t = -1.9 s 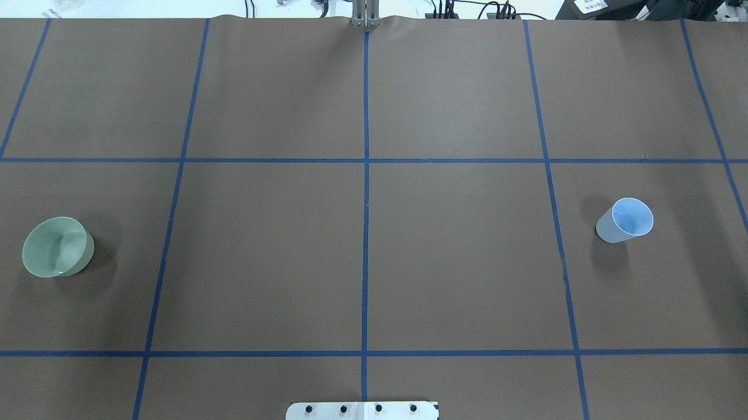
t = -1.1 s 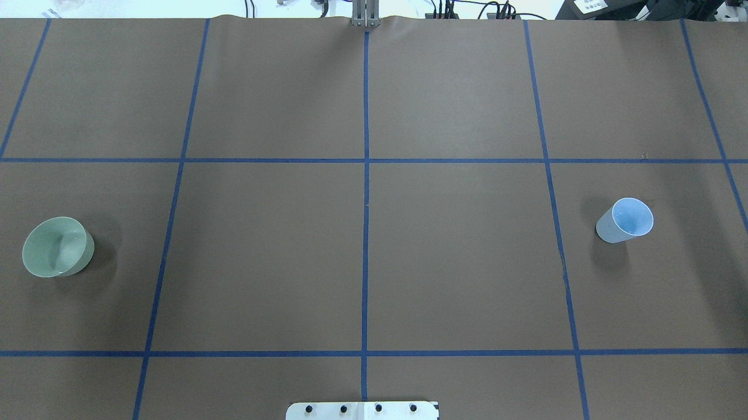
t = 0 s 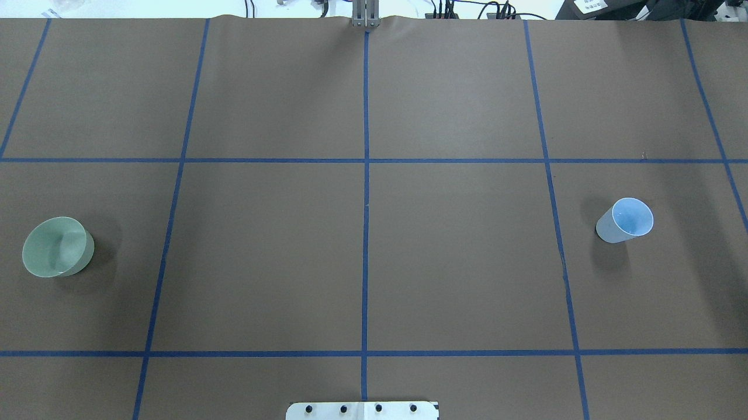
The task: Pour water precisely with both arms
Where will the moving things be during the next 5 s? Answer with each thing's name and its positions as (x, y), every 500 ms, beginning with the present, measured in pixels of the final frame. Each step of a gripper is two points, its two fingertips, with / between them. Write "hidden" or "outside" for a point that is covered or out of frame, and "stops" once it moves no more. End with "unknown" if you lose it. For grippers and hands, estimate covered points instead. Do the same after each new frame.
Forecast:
pale green bowl: (58, 247) (58, 247) (58, 247) (58, 247) (58, 247) (59, 246) (71, 236) (115, 207) (176, 183) (277, 171) (351, 182)
robot's left gripper: outside outside outside/(6, 193) outside/(39, 227) (6, 232)/(43, 239) (14, 236)/(45, 241) (36, 237)/(37, 237) (73, 220)/(73, 220) (142, 169)/(143, 168) (246, 168)/(247, 168) (328, 182)/(329, 182)

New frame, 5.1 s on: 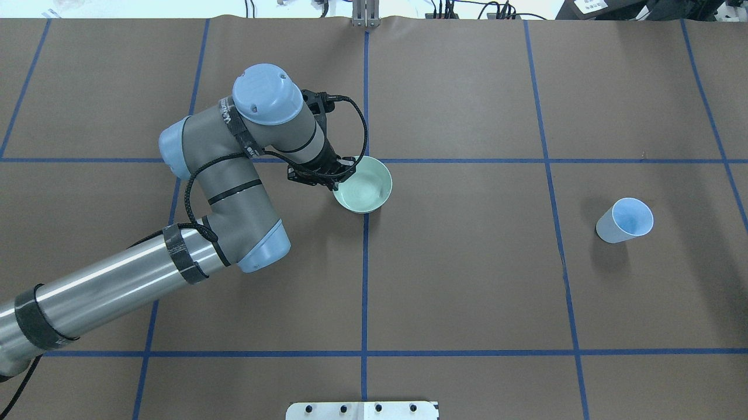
robot's left gripper: (332, 183)/(333, 183) (333, 190)/(347, 189) (297, 169)/(341, 165) (175, 136)/(219, 142) (10, 97)/(53, 113) outside outside stops
robot's right gripper: outside outside outside outside (684, 147)/(737, 155) (605, 155)/(658, 171) (566, 179)/(616, 198) (577, 203)/(626, 226) (582, 222)/(626, 247) (596, 225)/(638, 252) (609, 209)/(650, 237)

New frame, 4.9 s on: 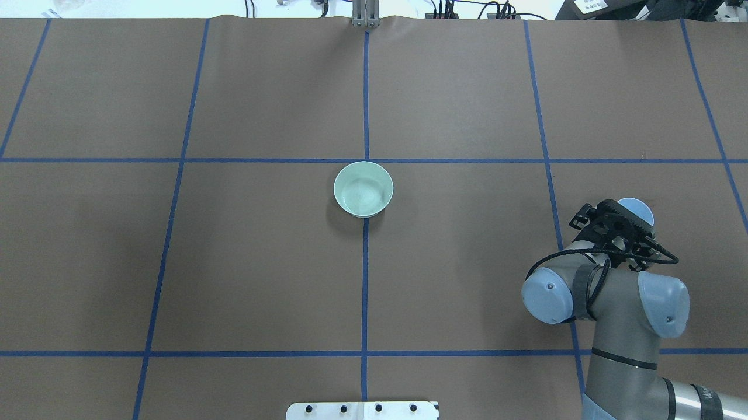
light blue cup: (625, 220) (623, 217) (626, 218) (631, 218) (626, 208) (607, 184) (589, 160) (560, 148) (528, 153) (480, 166) (456, 178)
robot's right gripper: (608, 210)/(649, 238) (605, 202)/(644, 229) (609, 202)/(649, 229) (618, 204)/(658, 231) (624, 200)/(656, 221) (625, 169)/(659, 189) (583, 149)/(619, 164) (540, 138)/(575, 148) (507, 149)/(544, 150) (460, 166)/(495, 157) (437, 185)/(469, 168)

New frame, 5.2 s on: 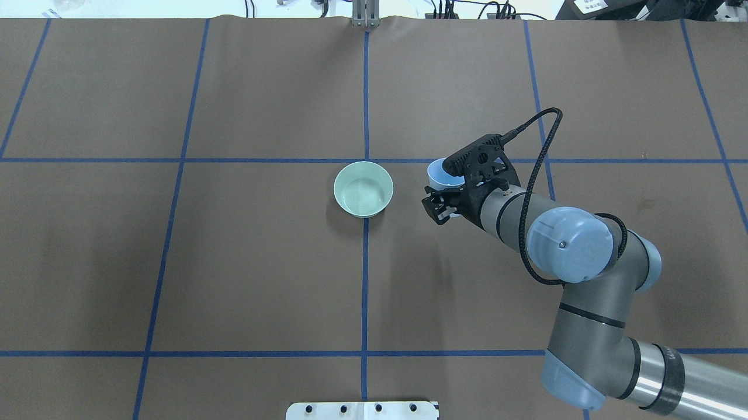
light blue cup: (446, 183) (432, 191) (416, 202) (409, 210) (406, 211) (400, 207) (396, 205) (395, 206) (395, 208) (390, 203) (384, 199)
robot's right gripper: (430, 189)/(461, 170) (417, 200)/(444, 175) (401, 216)/(424, 188) (398, 222)/(420, 193) (396, 224)/(418, 194) (386, 218)/(408, 189) (378, 208)/(400, 180) (381, 213)/(403, 186) (379, 216)/(402, 189) (375, 211)/(397, 183) (368, 208)/(390, 181)

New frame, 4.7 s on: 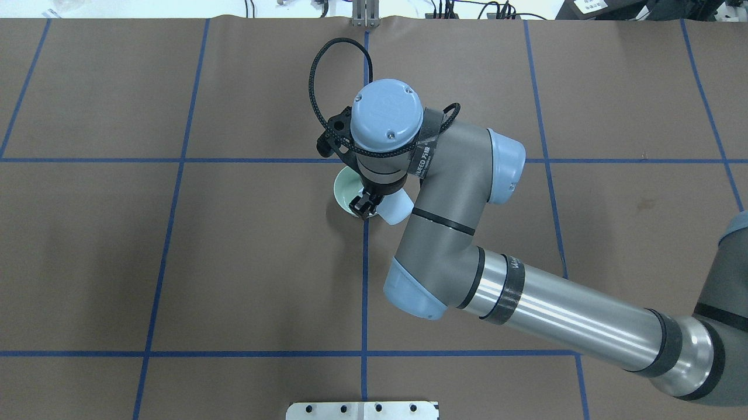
light blue cup: (387, 201) (383, 197) (379, 172) (375, 144) (391, 119) (412, 98) (469, 90) (528, 86) (596, 113) (636, 143) (637, 166)
robot's right gripper: (371, 209)/(393, 182) (367, 206)/(390, 179) (362, 190)/(384, 162) (359, 152)/(385, 126) (375, 126)/(404, 100) (395, 102)/(428, 79) (443, 83)/(481, 75) (511, 79)/(548, 81) (586, 105)/(622, 113) (621, 133)/(657, 144) (625, 160)/(659, 172)

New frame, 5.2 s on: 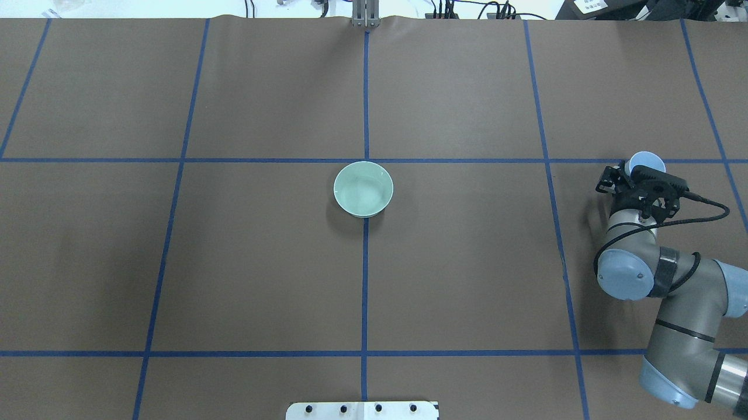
robot's left gripper: outside outside outside outside outside outside outside/(34, 91) (143, 123)/(190, 125) (251, 167)/(297, 168) (302, 189)/(344, 187) (319, 195)/(348, 193)
robot's right gripper: (624, 164)/(658, 176) (617, 164)/(661, 179) (628, 155)/(673, 170) (645, 137)/(695, 151) (632, 115)/(683, 123) (672, 87)/(727, 87) outside outside outside stops

